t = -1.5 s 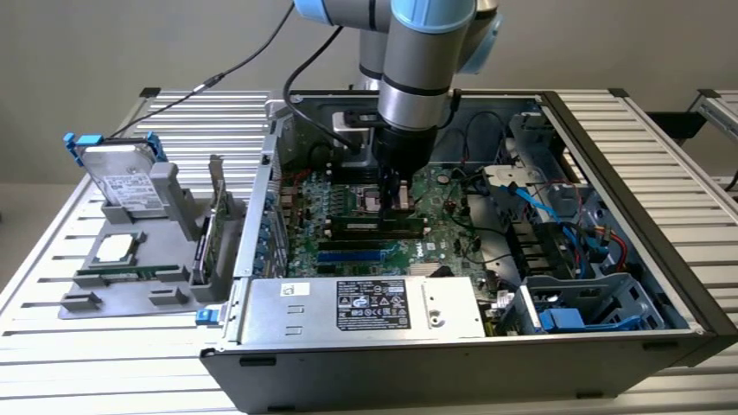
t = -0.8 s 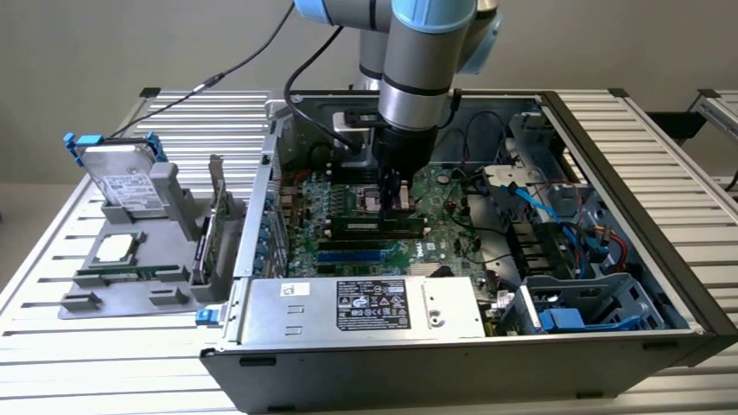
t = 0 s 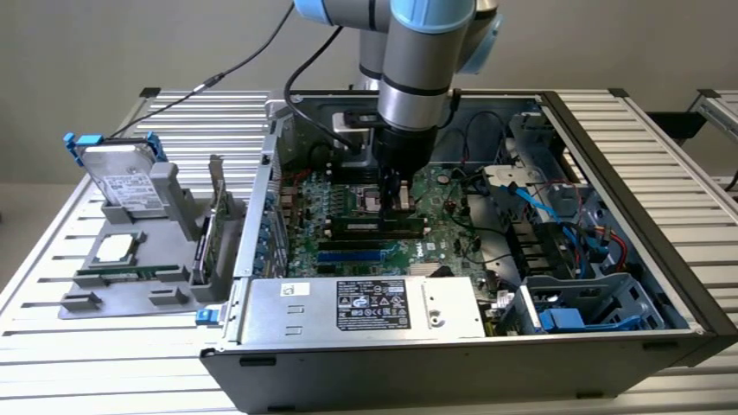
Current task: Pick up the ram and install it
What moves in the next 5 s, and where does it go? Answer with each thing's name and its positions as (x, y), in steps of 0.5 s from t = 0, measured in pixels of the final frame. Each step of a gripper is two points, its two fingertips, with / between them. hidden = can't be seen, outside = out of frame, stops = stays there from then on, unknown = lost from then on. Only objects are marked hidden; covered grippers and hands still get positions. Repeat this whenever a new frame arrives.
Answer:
gripper: (385, 225)/(386, 227) (385, 226)/(386, 227) (386, 226)/(386, 228) (386, 226)/(386, 227) (385, 224)/(387, 229) (384, 218)/(388, 232) (381, 213)/(385, 227) (377, 210)/(380, 224) (377, 212)/(380, 222) stops

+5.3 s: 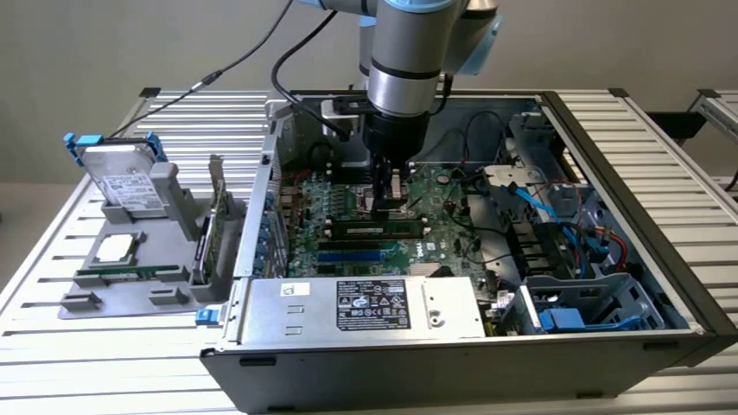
gripper: (379, 217)/(379, 217) (379, 217)/(379, 217) (380, 217)/(380, 217) (393, 217)/(393, 217) (398, 217)/(398, 217) (398, 219)/(398, 219) (398, 220)/(398, 220) (399, 221)/(399, 221) (399, 218)/(399, 218) (393, 217)/(393, 217) (380, 217)/(380, 218)

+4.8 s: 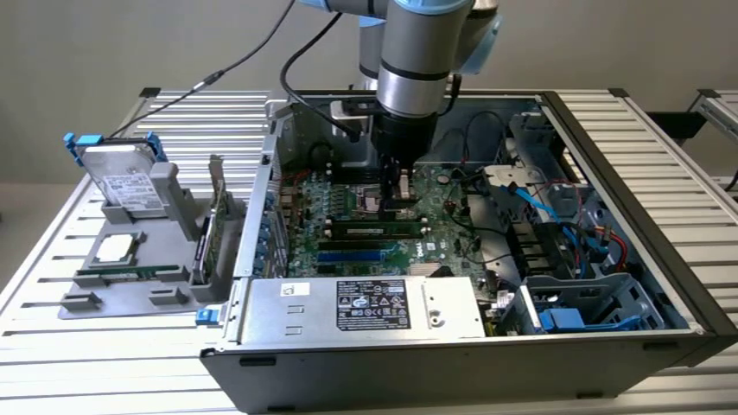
gripper: (385, 217)/(386, 217) (373, 218)/(373, 218) (368, 219)/(368, 219) (368, 220)/(368, 220) (367, 221)/(367, 221) (367, 221)/(367, 222) (367, 221)/(367, 221) (368, 217)/(368, 217) (374, 218)/(374, 218) (380, 218)/(380, 218) (383, 217)/(383, 217)

